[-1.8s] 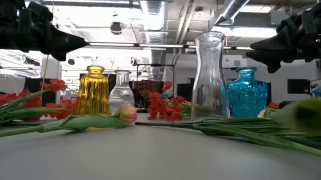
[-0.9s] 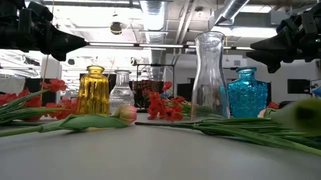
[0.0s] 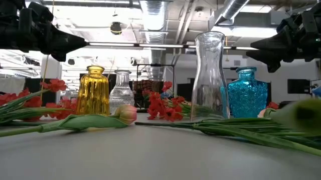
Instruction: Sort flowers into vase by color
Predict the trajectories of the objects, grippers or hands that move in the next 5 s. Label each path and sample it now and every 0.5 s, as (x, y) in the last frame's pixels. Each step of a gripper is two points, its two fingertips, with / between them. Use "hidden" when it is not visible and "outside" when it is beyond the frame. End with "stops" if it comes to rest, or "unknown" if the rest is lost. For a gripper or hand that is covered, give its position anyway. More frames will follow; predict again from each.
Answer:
blue glass vase: (248, 95) (248, 95) (248, 95) (248, 95) (248, 95) (248, 95) (248, 95) (255, 94) (258, 93) stops
red flower bunch: (258, 109) (258, 109) (258, 109) (258, 109) (258, 109) (258, 109) (252, 109) (239, 101) (233, 73) (232, 38) (233, 16)
robot's right gripper: (249, 48)/(245, 56) (250, 32)/(246, 43) (238, 21)/(239, 30) (240, 54)/(250, 59) (248, 90)/(260, 92) (245, 110)/(257, 110) (245, 117)/(252, 118) (242, 103)/(244, 103) (238, 80)/(239, 80) (229, 41)/(230, 42) (230, 15)/(230, 16)

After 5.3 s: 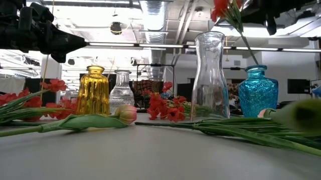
red flower bunch: (233, 17) (235, 20) (238, 22) (240, 24) (241, 26) stops
robot's right gripper: (233, 20)/(233, 21) (236, 25)/(236, 25) (241, 28)/(240, 29) (240, 28)/(240, 30) (241, 25)/(240, 32) (245, 11)/(242, 23) outside/(260, 12) (254, 5)/(253, 10) (236, 47)/(235, 46) (245, 75)/(243, 73) (239, 82)/(238, 82)

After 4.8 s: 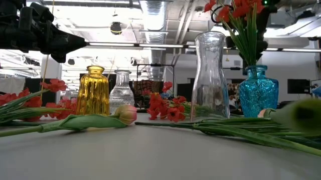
red flower bunch: (182, 108) (182, 108) (182, 108) (181, 108) (178, 107) (182, 67) (188, 24) (192, 1) (196, 0) (197, 0) (200, 0)
robot's left gripper: (86, 45)/(84, 43) (86, 45)/(84, 43) (86, 45)/(84, 43) (86, 45)/(84, 43) (86, 45)/(84, 43) (86, 35)/(85, 32) (84, 14)/(82, 7) outside outside outside outside
robot's right gripper: (244, 75)/(243, 75) (236, 95)/(235, 96) (234, 112)/(232, 113) (232, 117)/(230, 117) (234, 109)/(234, 109) (227, 79)/(227, 79) (216, 42)/(216, 42) (211, 29)/(211, 29) (210, 27)/(210, 28) (208, 24)/(208, 25) (208, 24)/(208, 25)

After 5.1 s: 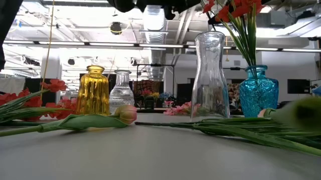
red flower bunch: (242, 27) (242, 27) (242, 27) (242, 27) (242, 27) (242, 27) (242, 27) (242, 27) (242, 27) (249, 28) (251, 28)
red flower bunch: (200, 0) (201, 0) (205, 0) (211, 0) (217, 0) (219, 0) (222, 0) (223, 0) (223, 0) (229, 3) (230, 4)
robot's left gripper: outside outside outside outside outside outside outside (228, 4)/(228, 4) (233, 3)/(233, 3) (235, 11)/(235, 11) (234, 13)/(235, 13)
robot's right gripper: (208, 24)/(208, 25) (208, 24)/(208, 25) (214, 30)/(215, 32) (236, 26)/(235, 29) (244, 32)/(243, 35) (242, 35)/(241, 38) stops

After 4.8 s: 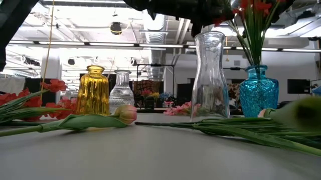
red flower bunch: (252, 28) (251, 28) (252, 28) (249, 28) (246, 28) (244, 28) stops
red flower bunch: (230, 4) (231, 4) (237, 8) (239, 15) (239, 20) (238, 23) (239, 24) (244, 24) (249, 24) (252, 24) (252, 24)
robot's left gripper: (234, 13)/(234, 13) (233, 15)/(235, 11) (237, 9)/(239, 0) (231, 20)/(234, 15) (224, 29)/(229, 21) (203, 31)/(206, 25) (177, 31)/(177, 25) (153, 27)/(152, 18) (138, 52)/(138, 43) (143, 52)/(143, 44) (143, 52)/(144, 44)
robot's right gripper: (242, 36)/(241, 39) (242, 36)/(241, 39) (242, 36)/(241, 39) (242, 36)/(242, 39) (242, 36)/(242, 39) (244, 38)/(243, 41) (241, 40)/(242, 44) (231, 63)/(233, 65) (229, 89)/(233, 91) (219, 106)/(223, 108) (209, 110)/(213, 113)

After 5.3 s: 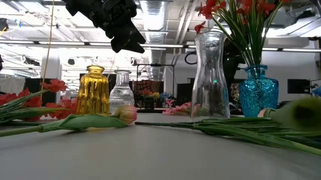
pink flower bunch: (192, 109) (191, 109) (189, 109) (193, 89) (195, 44) (196, 26) (196, 20) (196, 19) (195, 18) (193, 17) (186, 11)
robot's left gripper: (144, 51)/(145, 43) (144, 51)/(145, 43) (144, 51)/(145, 43) (149, 45)/(150, 36) (161, 24)/(165, 14) (172, 21)/(176, 11) (192, 19)/(197, 9) (192, 18)/(197, 9) (192, 16)/(195, 12) (194, 14)/(194, 14) (187, 14)/(187, 14)
robot's right gripper: (209, 114)/(213, 116) (210, 117)/(212, 117) (212, 116)/(212, 116) (208, 87)/(208, 87) (203, 50)/(203, 51) (199, 34)/(199, 34) (196, 29)/(196, 30) (194, 26)/(194, 27) (193, 25)/(193, 26) (193, 25)/(193, 26) (198, 22)/(200, 27)

